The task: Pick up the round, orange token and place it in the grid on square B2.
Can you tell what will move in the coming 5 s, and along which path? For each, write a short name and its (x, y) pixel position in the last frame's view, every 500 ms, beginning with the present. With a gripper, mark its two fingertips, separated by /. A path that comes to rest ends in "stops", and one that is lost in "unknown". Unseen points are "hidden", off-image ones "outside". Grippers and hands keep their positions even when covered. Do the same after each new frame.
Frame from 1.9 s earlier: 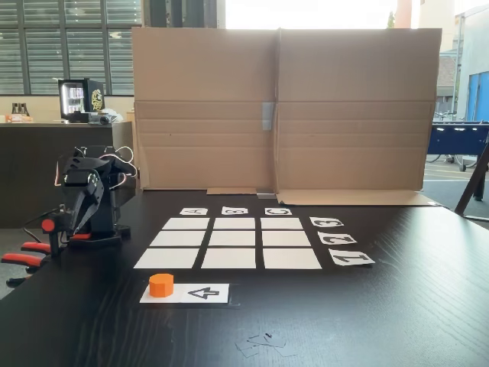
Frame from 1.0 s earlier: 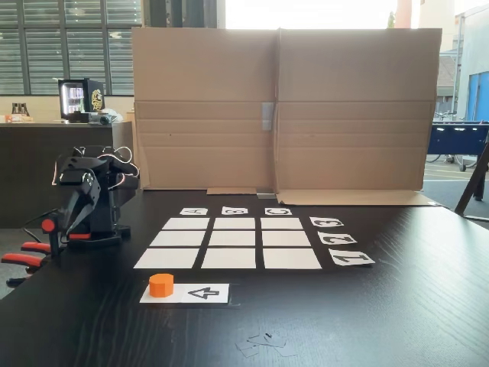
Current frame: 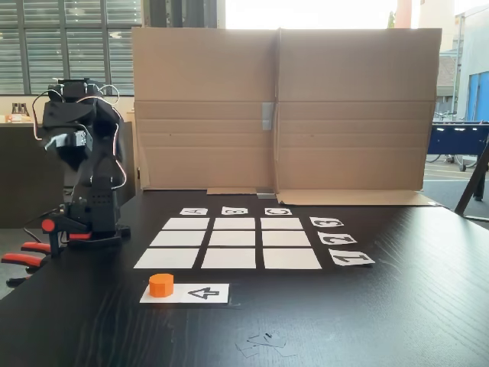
round orange token: (161, 285) (161, 285) (161, 285) (161, 285) (161, 285) (161, 285) (161, 285) (161, 285) (166, 260) (173, 217) (199, 170)
black robot gripper: (67, 203)/(46, 149) (68, 210)/(66, 151) (96, 235)/(133, 169) (126, 242)/(178, 191) (137, 256)/(192, 211) (142, 270)/(199, 228) (148, 277)/(208, 239) (152, 282)/(199, 272) (157, 260)/(189, 265) (164, 220)/(189, 219) (190, 178)/(211, 168)

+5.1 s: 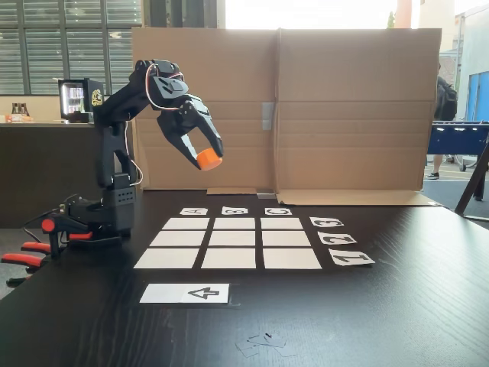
round orange token: (209, 159) (228, 161) (232, 183) (230, 207) (228, 225) (230, 228) (231, 232) stops
black robot gripper: (201, 169)/(222, 156) (221, 170)/(241, 158) (224, 190)/(244, 183) (222, 211)/(242, 208) (220, 229)/(239, 227) (219, 232)/(249, 225) (218, 236)/(258, 223) (212, 230)/(255, 204) (193, 210)/(217, 164) (122, 212)/(130, 180) (41, 228)/(43, 225)

